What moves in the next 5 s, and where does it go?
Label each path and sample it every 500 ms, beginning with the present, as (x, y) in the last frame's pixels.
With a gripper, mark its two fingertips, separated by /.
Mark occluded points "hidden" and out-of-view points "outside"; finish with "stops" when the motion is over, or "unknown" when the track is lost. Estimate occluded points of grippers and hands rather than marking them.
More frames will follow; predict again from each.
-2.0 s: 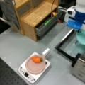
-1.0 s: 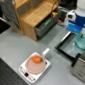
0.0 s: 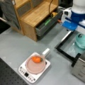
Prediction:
gripper: (69, 30)/(79, 36) (59, 29)/(67, 35) (45, 36)/(52, 44) (39, 42)/(43, 51) (37, 47)/(37, 56) (37, 49)/(35, 58) (36, 53)/(34, 63) (37, 54)/(35, 63) (39, 56)/(37, 66) (39, 56)/(37, 66) (38, 55)/(36, 65)

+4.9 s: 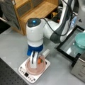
orange toy carrot: (37, 61) (37, 61) (37, 61) (37, 61) (37, 62) (37, 63) (37, 63) (37, 63) (37, 63) (36, 63) (36, 63)
gripper: (38, 55)/(36, 65) (38, 55)/(36, 64) (38, 56)/(36, 65) (37, 56)/(35, 66) (36, 59)/(34, 65) (35, 62)/(35, 62) (35, 62)/(35, 62) (35, 62)/(35, 62) (35, 62)/(35, 62) (34, 63)/(34, 66) (32, 60)/(32, 69)

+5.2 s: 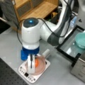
orange toy carrot: (36, 63) (34, 65) (34, 65) (34, 65) (35, 66) hidden hidden hidden hidden hidden hidden
pink pan with white handle: (36, 64) (36, 64) (36, 64) (36, 64) (36, 64) (37, 64) (37, 63) stops
gripper: (31, 59)/(32, 69) (30, 58)/(36, 67) (28, 58)/(38, 65) (28, 61)/(39, 67) (29, 62)/(39, 68) (29, 62)/(39, 68) (32, 64)/(38, 66) (35, 64)/(35, 64) (35, 64)/(35, 64) (33, 63)/(36, 64) (30, 62)/(40, 66)

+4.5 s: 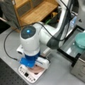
gripper: (33, 63)/(36, 64) (30, 62)/(40, 66) (30, 61)/(40, 66) (30, 61)/(40, 66) (30, 60)/(39, 67) (31, 60)/(39, 67) (31, 60)/(40, 67) (31, 60)/(40, 67) (31, 60)/(40, 67) (33, 59)/(42, 66) (33, 59)/(42, 66)

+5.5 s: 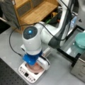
orange toy carrot: (37, 61) (38, 62) (38, 61) (38, 61) (38, 61) (38, 62) (38, 62) (37, 62) (37, 62) (36, 62) (35, 62)
gripper: (33, 59)/(42, 66) (35, 56)/(44, 63) (38, 54)/(47, 60) (37, 54)/(46, 61) (36, 54)/(44, 60) (35, 56)/(43, 63) (34, 56)/(43, 63) (35, 57)/(42, 63) (36, 58)/(40, 62) (34, 58)/(39, 62) (33, 58)/(38, 62)

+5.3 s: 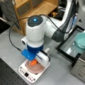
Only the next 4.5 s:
orange toy carrot: (34, 62) (33, 63) (32, 65) (29, 63) (27, 61) (36, 58) (44, 52) (53, 46) (62, 43) (68, 40)
gripper: (33, 58)/(38, 62) (32, 58)/(34, 64) (31, 62)/(29, 68) (28, 62)/(22, 66) (30, 59)/(22, 63) (39, 56)/(32, 60) (45, 50)/(38, 54) (55, 42)/(49, 46) (63, 39)/(58, 43) (71, 38)/(67, 42)

